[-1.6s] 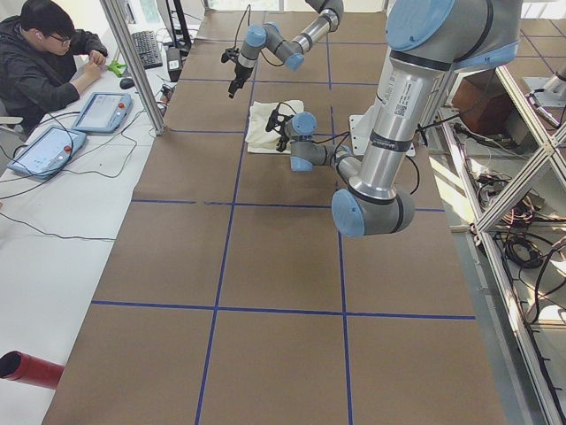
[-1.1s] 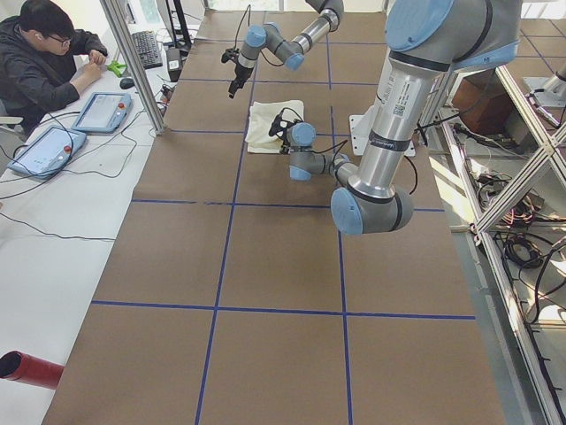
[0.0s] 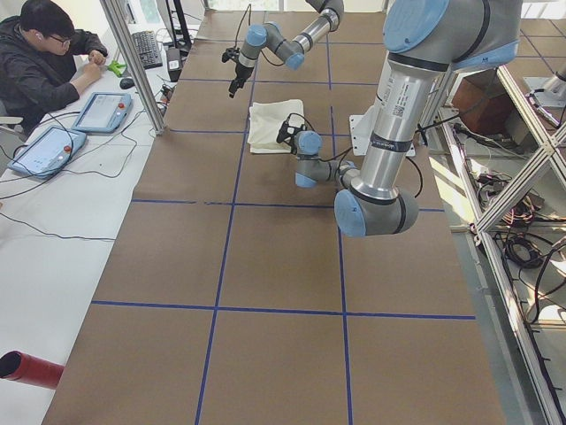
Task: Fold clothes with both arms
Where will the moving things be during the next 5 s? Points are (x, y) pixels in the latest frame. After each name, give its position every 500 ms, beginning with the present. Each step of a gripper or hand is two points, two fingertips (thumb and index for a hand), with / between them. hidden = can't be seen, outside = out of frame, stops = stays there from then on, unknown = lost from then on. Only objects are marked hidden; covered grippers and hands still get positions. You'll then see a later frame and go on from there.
human hand on the right: (92, 60)/(97, 64) (92, 61)/(98, 64) (93, 61)/(98, 64) (93, 61)/(98, 65) (93, 61)/(98, 65) (93, 61)/(98, 65) (93, 61)/(98, 65) (93, 61)/(98, 65) (89, 61)/(94, 65) (82, 62)/(85, 66) (77, 62)/(81, 67)
robot's left gripper: (296, 139)/(296, 138) (297, 145)/(298, 145) (289, 152)/(295, 138) (286, 140)/(290, 119) (290, 138)/(292, 118) (301, 144)/(303, 124) (301, 150)/(303, 130) (301, 151)/(302, 131) (292, 145)/(293, 124) (280, 137)/(282, 116) (273, 137)/(279, 119)
robot's right gripper: (232, 97)/(240, 88) (232, 97)/(240, 88) (232, 97)/(241, 88) (232, 97)/(241, 88) (232, 98)/(241, 89) (232, 98)/(241, 89) (233, 98)/(241, 89) (234, 98)/(242, 89) (236, 97)/(243, 88) (241, 77)/(245, 68) (250, 49)/(250, 39)

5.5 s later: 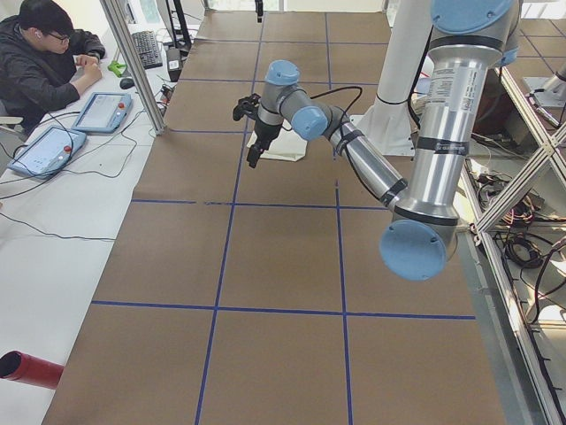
human hand on the right: (78, 62)/(84, 66) (85, 62)/(91, 66) (91, 63)/(97, 66) stops
robot's left gripper: (253, 166)/(265, 150) (235, 223)/(250, 202) (247, 278)/(258, 250) (258, 309)/(271, 278) (260, 318)/(273, 287) (262, 317)/(274, 286) (264, 313)/(274, 280) (264, 310)/(274, 278) (264, 308)/(274, 277) stops
robot's right gripper: (260, 24)/(258, 15) (280, 16)/(280, 8) (293, 13)/(294, 4) (294, 12)/(295, 4) (296, 12)/(297, 4) stops

